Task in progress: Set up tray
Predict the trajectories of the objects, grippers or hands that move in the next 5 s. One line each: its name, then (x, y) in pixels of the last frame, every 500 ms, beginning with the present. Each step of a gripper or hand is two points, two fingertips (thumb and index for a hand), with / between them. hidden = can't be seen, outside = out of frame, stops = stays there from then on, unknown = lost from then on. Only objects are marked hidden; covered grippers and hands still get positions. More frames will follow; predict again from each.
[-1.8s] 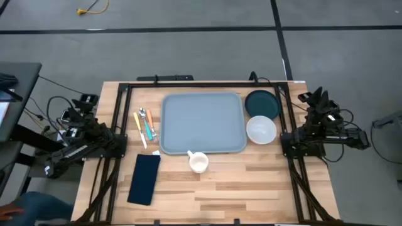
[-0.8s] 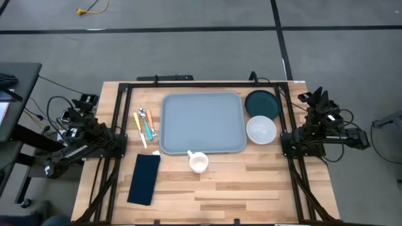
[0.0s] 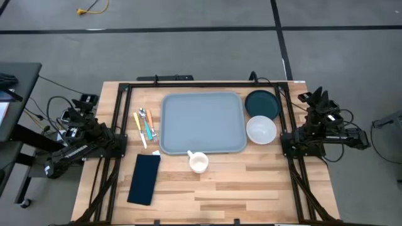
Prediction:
robot's left gripper: (75, 99)/(72, 106) (75, 99)/(72, 106) (75, 99)/(72, 106) (75, 99)/(72, 106) (134, 111)/(133, 118) (155, 117)/(154, 122) (157, 123)/(156, 128) stops
robot's right gripper: (325, 91)/(320, 87) (325, 91)/(320, 87) (325, 91)/(320, 87) (325, 91)/(320, 87) (325, 91)/(320, 87) (325, 91)/(320, 87) (325, 91)/(320, 87) (256, 111)/(257, 108) (254, 111)/(255, 108) (256, 106)/(258, 104) (253, 121)/(253, 118)

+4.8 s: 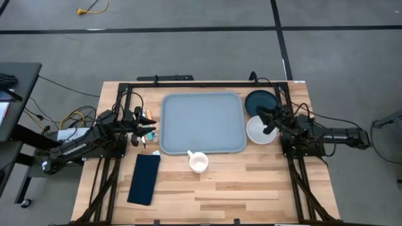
robot's left gripper: (157, 123)/(156, 128) (157, 123)/(156, 128) (157, 123)/(156, 128) (157, 123)/(156, 128) (157, 123)/(156, 128) (156, 120)/(156, 125) (156, 124)/(154, 129) (163, 131)/(162, 135) (180, 136)/(179, 141) (192, 151)/(190, 156) (198, 143)/(196, 149)
robot's right gripper: (255, 109)/(256, 107) (255, 133)/(254, 128) (252, 149)/(250, 144) (227, 147)/(228, 142) (216, 152)/(216, 147) (213, 154)/(214, 149) (212, 157)/(213, 152) (213, 158)/(214, 153) (227, 150)/(228, 145) (242, 145)/(243, 140) (255, 159)/(254, 153)

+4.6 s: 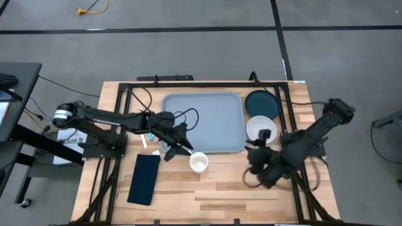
robot's left gripper: (193, 149)/(192, 155) (199, 139)/(197, 145) (199, 129)/(199, 135) (198, 140)/(197, 146) (202, 142)/(202, 148) (198, 146)/(199, 152) (198, 142)/(199, 148) (198, 147)/(198, 153) (198, 148)/(198, 154) (197, 148)/(197, 154) (196, 155)/(196, 155)
robot's right gripper: (246, 145)/(247, 140) (254, 157)/(253, 151) (246, 151)/(246, 145) (240, 154)/(240, 148) stops

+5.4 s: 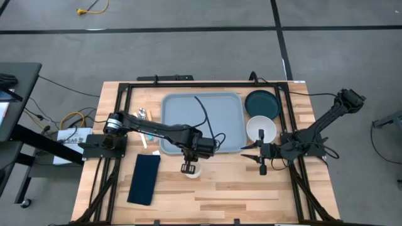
white mug: (192, 168) (184, 122) (176, 107) (172, 100) stops
hand on the left: outside outside outside (131, 225)/(128, 220) (133, 223)/(130, 216) (134, 222)/(131, 213) (133, 222)/(131, 214) (133, 222)/(130, 215) (134, 223)/(139, 210) outside outside
robot's left gripper: (194, 158)/(194, 158) (186, 117)/(186, 117) (173, 95)/(173, 95) (172, 92)/(172, 92) (170, 92)/(170, 92) (171, 92)/(171, 92) (170, 91)/(170, 92) (170, 89)/(170, 91) (167, 84)/(167, 89) (171, 97)/(172, 101) (175, 148)/(169, 152)
robot's right gripper: (241, 155)/(241, 149) (241, 155)/(241, 149) (241, 155)/(241, 149) (238, 147)/(239, 142) (238, 146)/(238, 141) (238, 146)/(238, 141) (238, 146)/(238, 141) stops

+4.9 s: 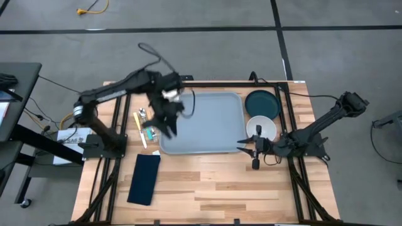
robot's left gripper: (176, 137)/(171, 140) (176, 153)/(173, 159) (175, 136)/(175, 142) (173, 135)/(173, 141) (174, 136)/(174, 142) (174, 134)/(174, 140) (173, 131)/(174, 137) stops
robot's right gripper: (237, 147)/(237, 142) (233, 146)/(233, 141) (233, 151)/(233, 146) (246, 146)/(246, 141) (251, 131)/(253, 126) (259, 103)/(263, 101) (260, 95)/(264, 94) (257, 93)/(261, 92) (263, 94)/(266, 91) stops

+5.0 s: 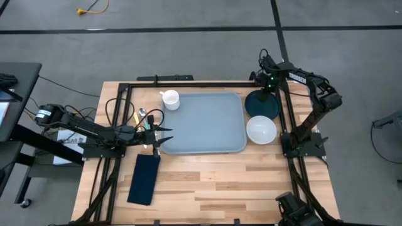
hand on the right: outside outside outside (289, 223)/(286, 211) (284, 220)/(279, 207) (281, 218)/(276, 204) (281, 219)/(276, 205) (281, 219)/(276, 205) (280, 218)/(274, 203) stops
robot's right gripper: (263, 95)/(266, 93) (263, 99)/(265, 97) (264, 91)/(266, 88) (253, 86)/(255, 82) (253, 93)/(253, 89) (250, 91)/(250, 87) (249, 91)/(249, 88) (251, 94)/(251, 90) stops

